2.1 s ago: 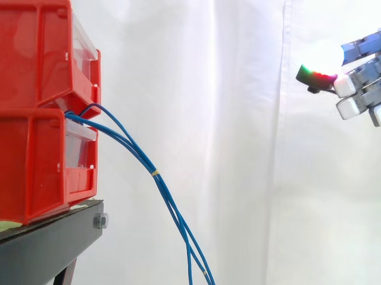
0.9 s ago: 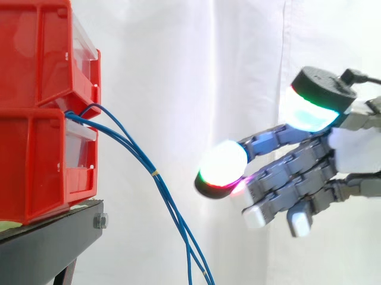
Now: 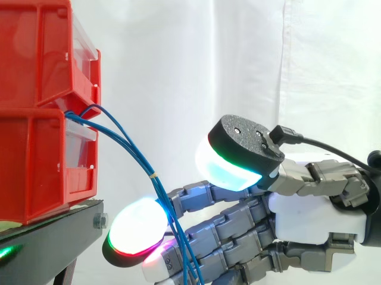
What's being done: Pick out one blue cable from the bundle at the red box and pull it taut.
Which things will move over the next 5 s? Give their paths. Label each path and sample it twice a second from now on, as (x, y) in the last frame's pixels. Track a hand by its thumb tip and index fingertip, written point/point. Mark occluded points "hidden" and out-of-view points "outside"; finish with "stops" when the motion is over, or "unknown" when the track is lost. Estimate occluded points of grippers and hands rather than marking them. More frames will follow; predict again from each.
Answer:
blue cable with tape marks: (156, 180) (151, 181) (161, 178) (173, 176) (185, 176) (190, 177) (195, 179) (218, 172) (221, 170) (221, 168) (221, 166)
blue cable: (150, 169) (146, 170) (154, 168) (164, 166) (174, 165) (178, 166) (182, 167) (197, 159) (198, 154) (204, 157) (209, 159)
blue cable: (154, 182) (149, 182) (158, 180) (170, 177) (182, 176) (187, 177) (192, 177) (211, 170) (215, 166) stops
robot hand: (219, 171)/(141, 221) (207, 180)/(136, 219) (205, 170)/(142, 202) (201, 165)/(149, 188) (196, 167)/(158, 183) (196, 166)/(162, 182) (196, 164)/(167, 182) (202, 143)/(173, 166) (214, 129)/(177, 166) (214, 138)/(181, 166) (213, 144)/(183, 164)

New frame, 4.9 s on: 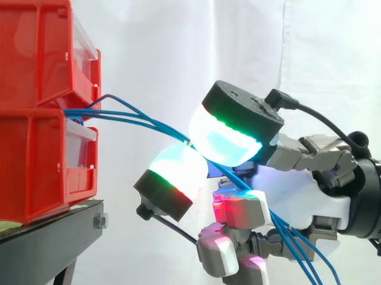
blue cable with tape marks: (221, 167) (221, 164) (220, 164) (221, 156) (222, 158) (223, 159) stops
blue cable: (209, 159) (208, 156) (215, 160) (213, 152) (213, 153) (211, 150) (213, 151) (215, 152) (214, 151) stops
blue cable: (215, 164) (212, 160) (218, 164) (218, 157) (218, 158) (221, 160) stops
robot hand: (213, 145)/(184, 166) (212, 140)/(180, 158) (216, 140)/(179, 162) (209, 128)/(176, 152) (211, 136)/(175, 154) (220, 143)/(174, 154) (211, 135)/(176, 154) (203, 126)/(177, 154) (200, 123)/(175, 154) (197, 121)/(172, 155) (195, 119)/(170, 156)

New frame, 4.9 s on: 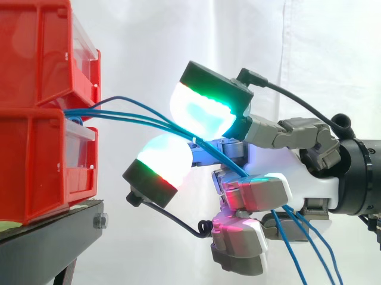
blue cable with tape marks: (226, 160) (224, 163) (221, 166) (228, 154) (234, 141) (238, 140) (236, 140) (231, 141) (226, 142) (226, 147) (226, 152)
blue cable: (212, 150) (209, 151) (206, 153) (208, 148) (210, 143) (131, 166) (83, 181) (70, 186) (60, 190) stops
blue cable: (222, 160) (219, 162) (216, 164) (222, 152) (227, 141) (231, 139) (230, 139) (225, 139) (221, 140) (221, 145) (221, 151)
robot hand: (195, 118)/(170, 156) (199, 124)/(174, 158) (203, 131)/(178, 160) (213, 129)/(185, 149) (223, 128)/(192, 139) (232, 145)/(190, 136) (226, 143)/(185, 136) (211, 124)/(182, 137) (201, 110)/(179, 138) (209, 120)/(181, 140) (217, 129)/(183, 143)

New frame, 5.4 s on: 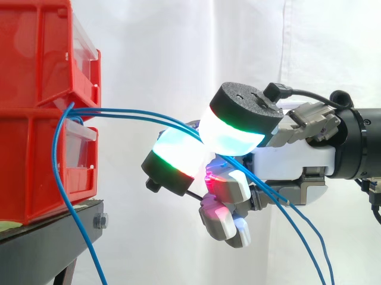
blue cable with tape marks: (226, 156) (226, 156) (226, 156) (226, 156) (226, 156) (224, 157) (215, 157) (218, 158) (229, 161) (241, 164) (240, 153)
blue cable: (221, 155) (217, 153) (217, 151) (219, 152) (220, 153) (219, 154) (210, 155) (210, 156) (217, 157) (224, 159) (192, 164)
robot hand: (224, 137)/(185, 145) (221, 135)/(184, 145) (215, 126)/(184, 146) (213, 124)/(184, 146) (213, 128)/(184, 145) (215, 129)/(184, 143) (218, 137)/(179, 145) (222, 139)/(179, 144) (226, 138)/(180, 143) (230, 137)/(182, 141) (225, 125)/(188, 139)

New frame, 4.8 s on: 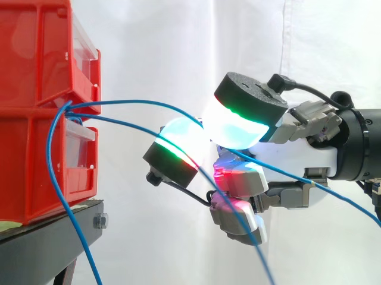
blue cable with tape marks: (233, 151) (250, 155) (237, 151) (236, 150) (236, 149) (236, 149) (236, 149) (236, 152) (237, 152) (239, 153) (241, 155)
robot hand: (227, 129)/(187, 138) (221, 119)/(189, 141) (214, 115)/(191, 142) (210, 110)/(191, 142) (203, 108)/(191, 142) (199, 111)/(191, 141) (201, 110)/(191, 142) (206, 109)/(190, 143) (209, 108)/(190, 143) (211, 108)/(189, 144) (212, 112)/(189, 145)

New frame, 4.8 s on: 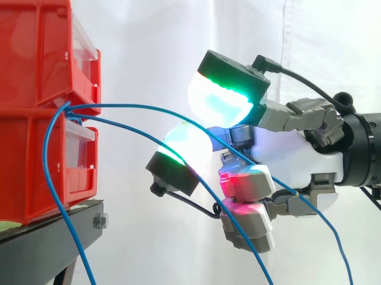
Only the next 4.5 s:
blue cable with tape marks: (239, 153) (244, 156) (244, 152) (233, 139) (233, 160) (232, 168) (230, 143) (230, 137) (231, 132) (231, 130)
blue cable: (53, 189) (53, 189) (53, 190) (55, 193) (60, 193) (63, 194) (63, 194) stops
blue cable: (189, 167) (190, 167) (188, 168) (168, 178) stops
robot hand: (213, 107)/(189, 144) (210, 116)/(190, 145) (215, 117)/(195, 146) (231, 121)/(213, 149) (245, 149)/(228, 177) (271, 167)/(255, 195) (310, 150)/(293, 179) (310, 145)/(293, 173) (311, 139)/(292, 167) (311, 138)/(292, 165)

